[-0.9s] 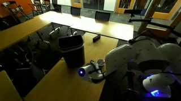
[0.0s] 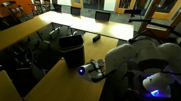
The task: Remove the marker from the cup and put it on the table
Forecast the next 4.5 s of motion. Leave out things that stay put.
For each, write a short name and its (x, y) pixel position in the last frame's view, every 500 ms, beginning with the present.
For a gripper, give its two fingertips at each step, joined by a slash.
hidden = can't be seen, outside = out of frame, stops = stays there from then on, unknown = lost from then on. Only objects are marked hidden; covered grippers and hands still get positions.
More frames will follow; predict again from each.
orange marker: (101, 63) (101, 63) hidden hidden hidden hidden hidden hidden (95, 68) hidden
gripper: (96, 72)/(89, 70) (98, 66)/(93, 62) (99, 66)/(96, 63) (101, 65)/(98, 62) (102, 65)/(100, 61) (103, 65)/(101, 62) (102, 63)/(101, 62) (101, 62)/(100, 61) (101, 62)/(100, 61) (95, 72)/(94, 71)

